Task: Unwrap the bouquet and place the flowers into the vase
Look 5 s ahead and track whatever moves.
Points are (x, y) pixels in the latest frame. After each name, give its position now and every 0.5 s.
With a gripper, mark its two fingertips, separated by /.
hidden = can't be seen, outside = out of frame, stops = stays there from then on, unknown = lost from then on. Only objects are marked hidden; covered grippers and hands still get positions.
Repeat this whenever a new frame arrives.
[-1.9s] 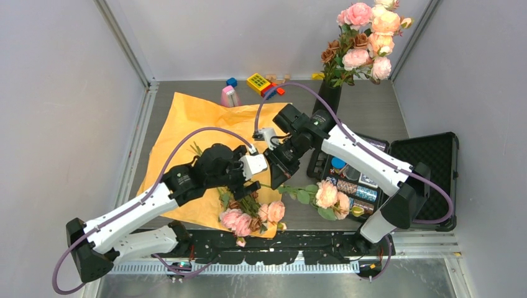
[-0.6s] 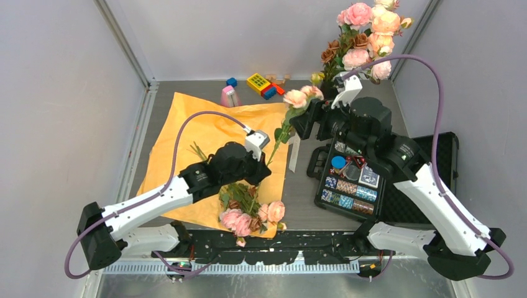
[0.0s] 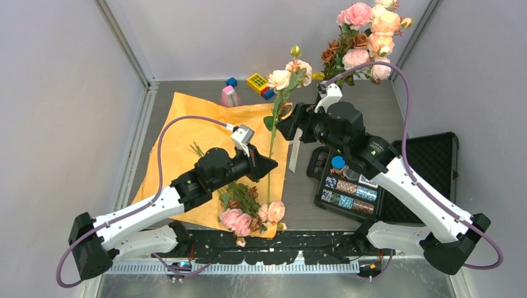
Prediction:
peach rose stem with yellow bud: (285, 109) (289, 110) (290, 109) (313, 83) (335, 50) (340, 27) (335, 28) (334, 39) (339, 49) (342, 55) (341, 62)
robot's left gripper: (276, 162)/(277, 162) (279, 164)/(280, 165) (271, 160)/(283, 170) (215, 132)/(238, 139) (204, 139)/(228, 145) (205, 139)/(229, 145) (207, 141)/(230, 147) (208, 141)/(231, 148) stops
robot's right gripper: (278, 125)/(297, 124) (272, 123)/(281, 122) (275, 121)/(275, 121) (300, 102)/(300, 102) (325, 59)/(326, 59) (331, 21)/(332, 21) (326, 22)/(326, 22) (328, 38)/(328, 38) (334, 51)/(334, 51) (336, 61)/(337, 61) (335, 68)/(335, 68)

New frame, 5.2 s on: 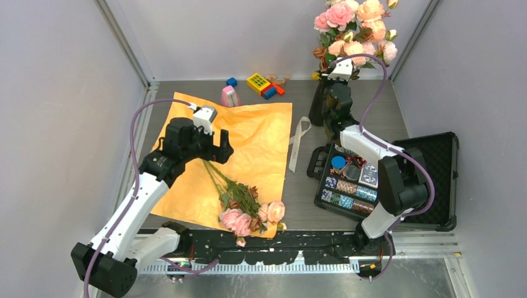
peach rose stem with yellow bud: (340, 66) (339, 67) (339, 70) (321, 72) (310, 74) stops
brown rose stem: (237, 193) (237, 193) (237, 193) (237, 193) (237, 193) (237, 193) (237, 193) (237, 193) (238, 193) (241, 191) (246, 187)
robot's right gripper: (332, 72)/(336, 72) (328, 76)/(339, 77) (328, 81)/(350, 82) (330, 94)/(353, 95) (315, 122)/(335, 120) (281, 148)/(294, 143) (240, 199)/(249, 191) (241, 200)/(250, 193) (243, 202)/(251, 195) (247, 197)/(247, 197) (253, 180)/(253, 180)

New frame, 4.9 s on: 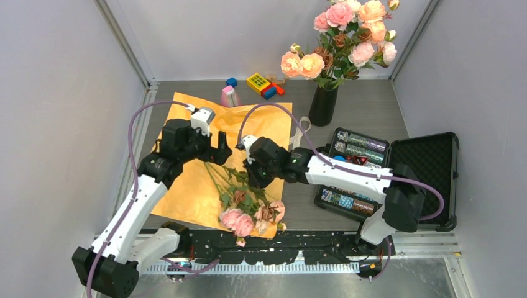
brown rose stem: (245, 189) (260, 177) (268, 177) (276, 188) (277, 193) (266, 170) (255, 146) (244, 122) (247, 116) stops
robot's left gripper: (210, 142)/(232, 150) (231, 148)/(246, 164) (231, 153)/(245, 176) (238, 161)/(250, 186) (248, 172)/(254, 191) (253, 184)/(253, 185) (245, 168)/(245, 169) (238, 147)/(239, 147) (244, 145)/(245, 145) stops
robot's right gripper: (252, 183)/(252, 183) (268, 163)/(268, 163) (280, 173)/(280, 173) (283, 182)/(283, 182) (281, 186)/(281, 186) (280, 180)/(283, 176) (279, 152)/(297, 139) (257, 135)/(273, 129) (235, 127)/(245, 127) (231, 130)/(240, 131) (232, 129)/(239, 130)

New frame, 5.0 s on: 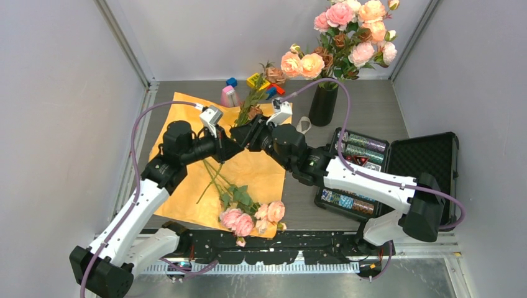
brown rose stem: (249, 115) (249, 113) (261, 106) (330, 75) (353, 54) (359, 41) (357, 35) (352, 40) (350, 46) (346, 51) (341, 56)
robot's left gripper: (243, 146)/(244, 146) (245, 147)/(245, 147) (234, 142)/(250, 152) (217, 138)/(238, 147) (206, 138)/(229, 144) stops
robot's right gripper: (232, 128)/(240, 129) (235, 124)/(236, 124) (243, 120)/(243, 120) (315, 93)/(315, 93) (352, 71)/(353, 71) (356, 49)/(357, 49) (355, 36)/(355, 36) (350, 35)/(350, 35) (350, 43)/(350, 43) (342, 52)/(343, 52) (339, 60)/(339, 60)

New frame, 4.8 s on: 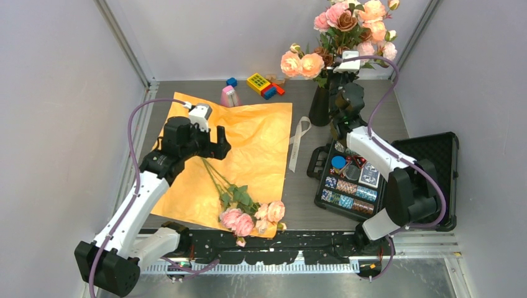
brown rose stem: (343, 54) (341, 61) (341, 65) (339, 67) (338, 71) (341, 76) (342, 78) (344, 83) stops
robot's right gripper: (340, 56)/(340, 56) (339, 67)/(339, 67) (339, 72)/(339, 73) (337, 75)/(337, 75) (334, 77)/(337, 77) (329, 85)/(339, 86) (329, 86)/(350, 88) (329, 93)/(351, 96) (316, 115)/(333, 116) (268, 168)/(282, 162) (242, 192)/(250, 188)

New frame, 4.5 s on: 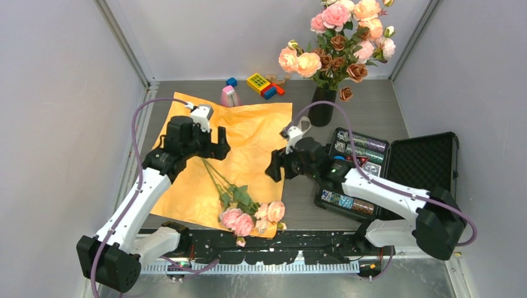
pale peach rose stem: (249, 198) (249, 198) (249, 198) (251, 195) (254, 190) (258, 185) (260, 184) (263, 184) (262, 187) (262, 192) (267, 189)
robot's left gripper: (206, 142)/(229, 147) (206, 142)/(229, 147) (207, 143)/(230, 148) (207, 143)/(230, 148) (207, 143)/(230, 149) (216, 145)/(236, 156) (236, 157)/(249, 178) (239, 156)/(249, 180) (250, 157)/(252, 183) (255, 159)/(253, 179) (252, 173)/(251, 176)
robot's right gripper: (267, 172)/(280, 165) (241, 193)/(249, 188) (237, 196)/(244, 192) (241, 193)/(246, 190) (245, 189)/(245, 189) (255, 177)/(255, 177) (263, 178)/(263, 178) (265, 183)/(265, 183) (264, 187)/(264, 187) (262, 190)/(262, 190) (262, 192)/(262, 192)

